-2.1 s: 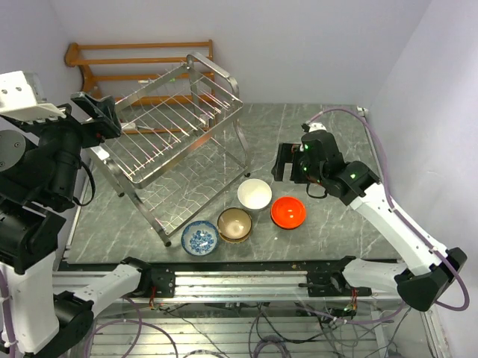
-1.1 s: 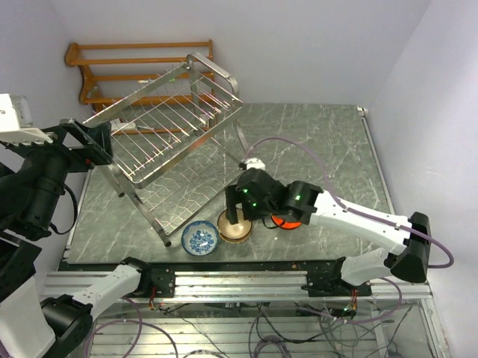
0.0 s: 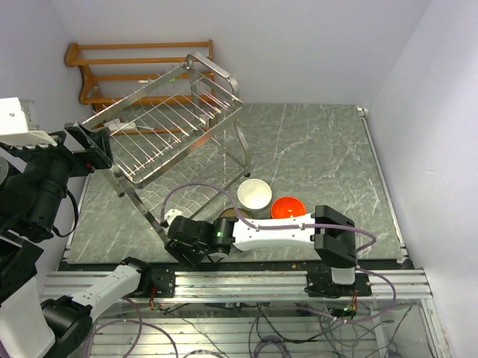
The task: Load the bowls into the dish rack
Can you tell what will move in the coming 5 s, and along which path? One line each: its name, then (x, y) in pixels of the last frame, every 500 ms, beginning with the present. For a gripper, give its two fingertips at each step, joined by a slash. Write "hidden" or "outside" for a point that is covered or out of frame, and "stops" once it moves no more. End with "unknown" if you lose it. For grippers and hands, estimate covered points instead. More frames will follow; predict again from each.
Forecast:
blue floral bowl: hidden (200, 238) (201, 238) hidden (199, 233) (193, 223) (184, 210) (170, 193) (156, 184) (150, 179) (147, 180)
robot's left gripper: (64, 129)/(108, 125) (59, 137)/(103, 133) (58, 142)/(102, 138) (57, 142)/(102, 138) (56, 142)/(100, 138) (51, 137)/(96, 132) (50, 131)/(96, 126) (50, 128)/(97, 123) (51, 124)/(99, 120) (55, 123)/(102, 120) (57, 125)/(103, 122)
robot's right gripper: (182, 262)/(192, 250) (190, 259)/(195, 252) (191, 254)/(192, 253) (188, 251)/(188, 251) (190, 236)/(190, 236) (189, 221)/(189, 221) (182, 204)/(182, 204) (170, 183)/(170, 183) (157, 176)/(157, 176) (149, 171)/(149, 171) (148, 173)/(148, 173)

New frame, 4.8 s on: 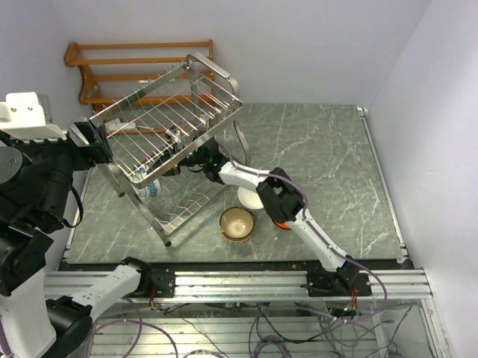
robot's left gripper: (57, 125)/(103, 121) (58, 126)/(105, 123) (58, 126)/(105, 124) (55, 127)/(102, 125) (52, 128)/(100, 125) (50, 127)/(98, 124) (50, 122)/(98, 119) (54, 123)/(102, 121) (59, 125)/(106, 125) (61, 128)/(107, 128) (60, 131)/(107, 131)
robot's right gripper: (148, 173)/(148, 173) (144, 166)/(144, 166) (143, 169)/(143, 169) (142, 173)/(142, 173) (142, 169)/(144, 174) (144, 164)/(148, 169) (156, 167)/(160, 172) (160, 196)/(164, 199) (183, 235)/(190, 236) (198, 231)/(209, 229) (209, 227)/(221, 226)

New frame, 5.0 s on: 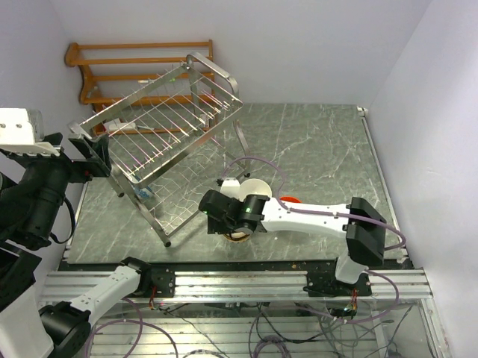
brown patterned bowl: (237, 223) (237, 223) (237, 223) (229, 223) (219, 224) (209, 218) (202, 203) (190, 191) (179, 186) (168, 181) (163, 170)
robot's left gripper: (60, 131)/(107, 131) (62, 130)/(108, 132) (61, 130)/(108, 132) (61, 130)/(108, 132) (61, 130)/(108, 132) (60, 130)/(107, 132) (60, 129)/(106, 131) (54, 128)/(101, 128) (47, 129)/(96, 127) (52, 124)/(101, 124) (47, 128)/(97, 127)
robot's right gripper: (210, 227)/(222, 226) (214, 222)/(223, 222) (218, 222)/(221, 222) (220, 221)/(220, 221) (209, 216)/(210, 216) (202, 215)/(202, 215) (196, 198)/(196, 198) (185, 184)/(185, 184) (175, 176)/(175, 176) (166, 171)/(166, 171) (161, 160)/(161, 160)

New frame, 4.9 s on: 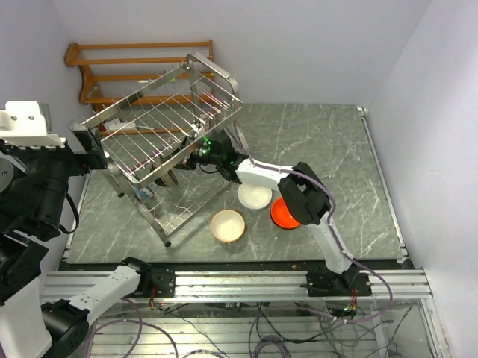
brown patterned bowl: (164, 172) (160, 167) (157, 164) (156, 168) (153, 167) (153, 168) (155, 171) stops
robot's left gripper: (48, 127)/(97, 126) (37, 130)/(88, 126) (28, 127)/(80, 120) (32, 124)/(83, 117) (32, 123)/(82, 115) (37, 119)/(87, 112) (34, 118)/(85, 111) (30, 119)/(81, 111) (25, 118)/(76, 110) (33, 121)/(83, 114) (44, 124)/(92, 120)
robot's right gripper: (162, 162)/(162, 162) (159, 153)/(159, 153) (158, 152)/(158, 152) (158, 156)/(158, 157) (155, 154)/(155, 154) (154, 156)/(154, 156) (156, 161)/(156, 161) (155, 154)/(155, 163) (157, 145)/(158, 156) (162, 153)/(162, 163) (166, 198)/(169, 206)

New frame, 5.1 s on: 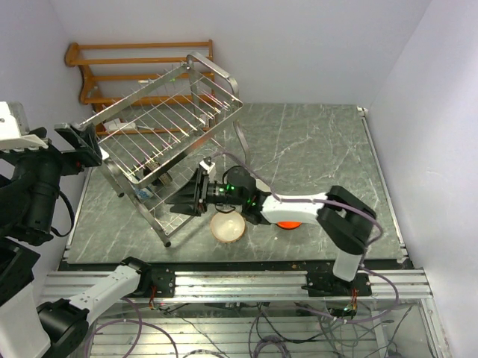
striped white bowl with orange rim: (228, 226) (228, 226) (228, 226) (228, 226) (223, 226) (211, 225) (193, 210) (184, 198) (182, 186) (183, 176) (182, 166)
robot's left gripper: (45, 125)/(93, 120) (48, 129)/(95, 126) (43, 135)/(91, 131) (44, 138)/(91, 134) (46, 138)/(92, 134) (35, 139)/(83, 133) (26, 138)/(75, 131) (27, 133)/(76, 126) (32, 132)/(81, 126) (36, 130)/(85, 125) (41, 128)/(90, 123)
robot's right gripper: (167, 200)/(170, 208) (193, 229)/(205, 230) (203, 236)/(215, 232) (213, 239)/(219, 236) (211, 236)/(211, 236) (195, 232)/(195, 232) (183, 213)/(183, 213) (176, 198)/(176, 198) (173, 183)/(173, 183) (176, 176)/(176, 176) (174, 167)/(174, 167)

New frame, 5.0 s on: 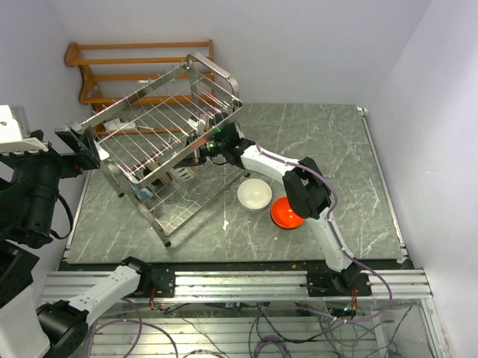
blue floral bowl: (141, 187) (141, 187) (141, 187) (142, 187) (145, 188) (149, 189) stops
striped white bowl with orange rim: (181, 166) (172, 159) (170, 159) (170, 159) (173, 159) (178, 159) stops
robot's left gripper: (41, 128)/(90, 123) (47, 127)/(95, 123) (51, 126)/(99, 122) (52, 125)/(100, 122) (53, 124)/(101, 121) (53, 123)/(101, 120) (53, 123)/(101, 120) (50, 123)/(98, 119) (50, 124)/(98, 119) stops
robot's right gripper: (174, 166)/(174, 166) (167, 157)/(167, 157) (165, 153)/(165, 153) (168, 152)/(168, 152) (170, 150)/(170, 151) (172, 152)/(175, 157) (173, 152)/(178, 158) (172, 138)/(182, 144) (179, 142)/(193, 148) (187, 155)/(204, 158) (190, 168)/(205, 170)

